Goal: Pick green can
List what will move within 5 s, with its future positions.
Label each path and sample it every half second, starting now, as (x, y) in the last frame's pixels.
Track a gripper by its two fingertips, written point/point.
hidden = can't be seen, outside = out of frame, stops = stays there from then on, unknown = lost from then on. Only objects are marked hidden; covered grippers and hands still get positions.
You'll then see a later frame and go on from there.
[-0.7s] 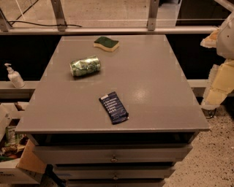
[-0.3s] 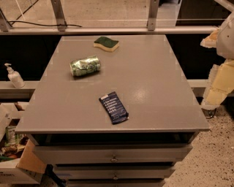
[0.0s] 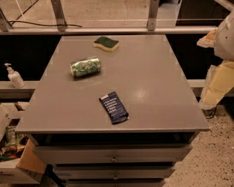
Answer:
robot gripper with yellow fingers: (205, 107)/(198, 44) (179, 105)/(173, 48) (152, 102)/(147, 50) (124, 92)/(120, 43) (114, 89)/(111, 41) (110, 89)/(106, 41) (99, 86)/(94, 41) (93, 85)/(86, 42) (90, 83)/(83, 46) (88, 80)/(82, 50) (87, 75)/(83, 55)

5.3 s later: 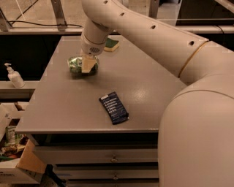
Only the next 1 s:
green can: (83, 65) (81, 62) (80, 60)
robot gripper with yellow fingers: (86, 73)/(84, 58) (83, 71)/(80, 57) (81, 69)/(79, 55)

